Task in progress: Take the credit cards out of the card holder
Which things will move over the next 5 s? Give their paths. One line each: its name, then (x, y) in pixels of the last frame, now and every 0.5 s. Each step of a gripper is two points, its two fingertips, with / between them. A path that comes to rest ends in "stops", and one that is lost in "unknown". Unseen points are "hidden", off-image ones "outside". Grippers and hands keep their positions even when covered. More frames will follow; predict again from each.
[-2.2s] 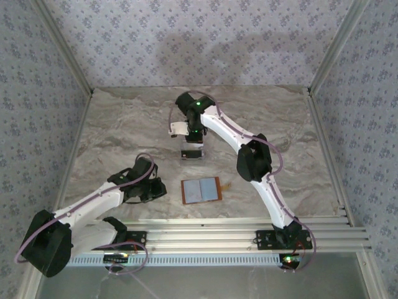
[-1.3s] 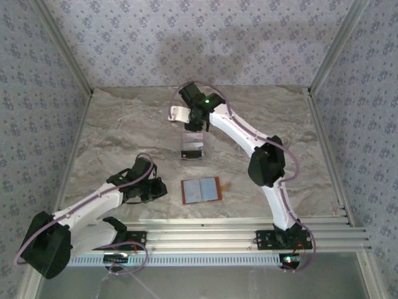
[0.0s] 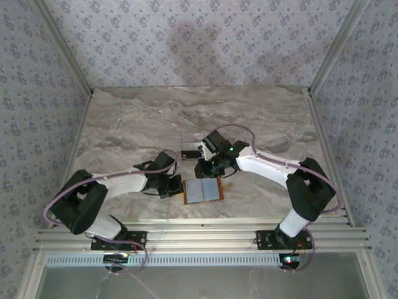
robot's right gripper: (197, 176)/(200, 176) (189, 188)/(191, 188) (191, 191)/(192, 191) (193, 191)/(194, 191) (205, 189)/(212, 188) (219, 185)/(228, 183) (197, 185)/(203, 185) (196, 187)/(201, 187) (197, 189)/(202, 189) (197, 189)/(201, 189) (195, 188)/(197, 188)

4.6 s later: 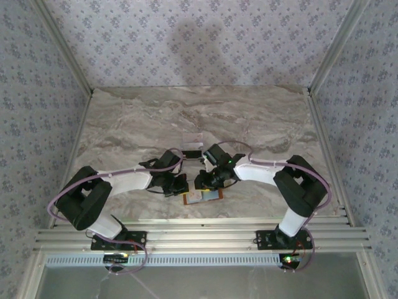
pale pink credit card: (195, 191) (195, 190) (198, 187) (206, 185) (204, 171) (199, 155) (193, 139) stops
robot's left gripper: (187, 192)/(187, 192) (187, 192)/(187, 192) (187, 192)/(187, 192) (186, 191)/(187, 191) (184, 187)/(186, 186) (174, 190)/(177, 189) (165, 195)/(169, 193) (161, 195)/(166, 193) (159, 194)/(164, 192) (160, 186)/(166, 183) (162, 185)/(168, 182)
robot's right gripper: (196, 189)/(200, 189) (196, 187)/(198, 188) (198, 185)/(199, 186) (211, 183)/(211, 183) (211, 170)/(211, 170) (207, 151)/(207, 151) (196, 136)/(196, 136) (194, 139)/(194, 138) (195, 131)/(196, 124) (200, 134)/(203, 122) (195, 146)/(198, 133)

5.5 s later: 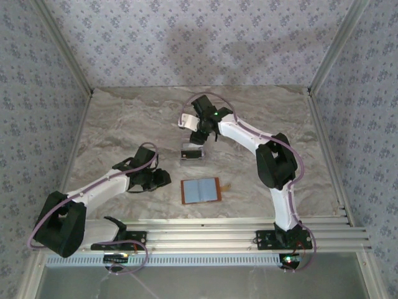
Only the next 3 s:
robot's left gripper: (163, 184)/(169, 182) (160, 185)/(169, 181) (139, 165)/(159, 158) (108, 150)/(130, 144) (105, 148)/(126, 142) (114, 144)/(135, 142) (114, 142)/(135, 140)
robot's right gripper: (193, 139)/(197, 126) (199, 130)/(204, 117) (233, 134)/(250, 120) (266, 145)/(288, 143) (263, 144)/(283, 144) stops

